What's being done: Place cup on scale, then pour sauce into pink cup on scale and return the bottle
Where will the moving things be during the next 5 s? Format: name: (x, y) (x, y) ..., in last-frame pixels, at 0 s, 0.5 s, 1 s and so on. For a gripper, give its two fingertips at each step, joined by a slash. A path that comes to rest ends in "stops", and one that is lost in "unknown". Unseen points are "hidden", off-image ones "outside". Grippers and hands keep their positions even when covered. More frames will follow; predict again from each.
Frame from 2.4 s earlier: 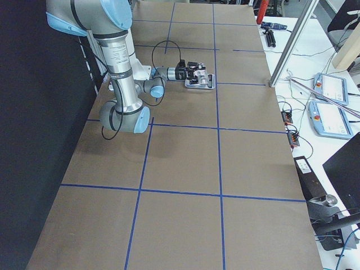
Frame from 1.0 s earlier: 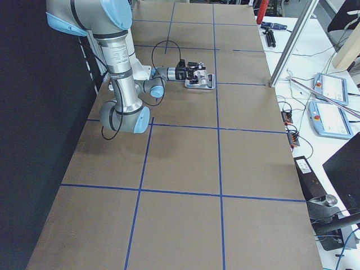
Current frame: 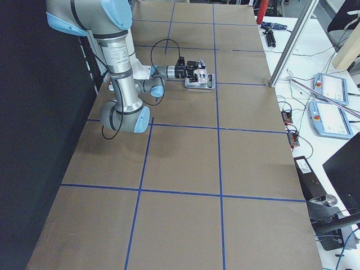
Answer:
clear glass sauce bottle: (202, 74) (201, 70) (201, 66) (201, 68) (201, 77) (201, 86) (201, 93) (201, 99) (201, 104) (201, 110) (201, 113)
robot's right gripper: (206, 77)/(205, 69) (206, 75)/(206, 68) (206, 71)/(207, 65) (205, 70)/(207, 67) (205, 77)/(208, 77) (205, 84)/(207, 88) (204, 90)/(206, 97) (205, 96)/(206, 104) (205, 104)/(206, 112) (205, 108)/(206, 116) (205, 112)/(206, 119)

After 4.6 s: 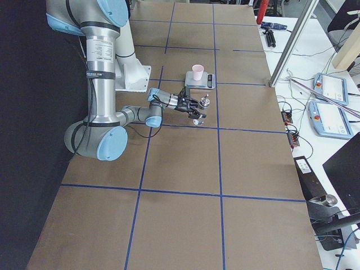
clear glass sauce bottle: (201, 111) (201, 113) (201, 115) (200, 116) (200, 116) (199, 117) stops
robot's right gripper: (205, 109)/(206, 116) (205, 112)/(206, 119) (205, 113)/(205, 120) (204, 113)/(205, 121) (204, 114)/(205, 122) (204, 113)/(204, 122) (203, 112)/(203, 123) (202, 110)/(203, 122) (201, 109)/(202, 121) (199, 108)/(200, 119) (194, 108)/(195, 120)

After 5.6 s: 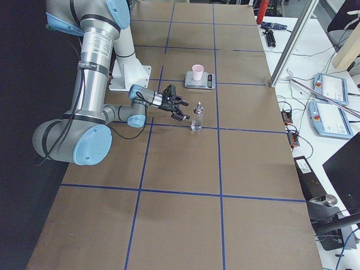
robot's right gripper: (188, 106)/(189, 118) (185, 98)/(187, 110) (189, 90)/(190, 103) (200, 96)/(202, 109) (207, 117)/(210, 132) (194, 143)/(199, 161) (182, 154)/(185, 173) (188, 142)/(187, 160) (187, 151)/(185, 170) (186, 164)/(186, 184) (187, 166)/(186, 187)

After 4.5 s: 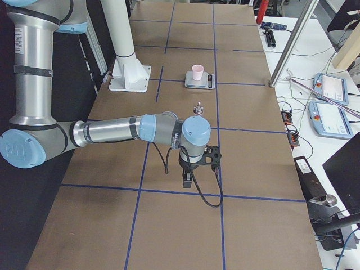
robot's right gripper: (186, 163)/(186, 183) (187, 166)/(186, 186) (192, 174)/(191, 195) (194, 178)/(192, 198) stops

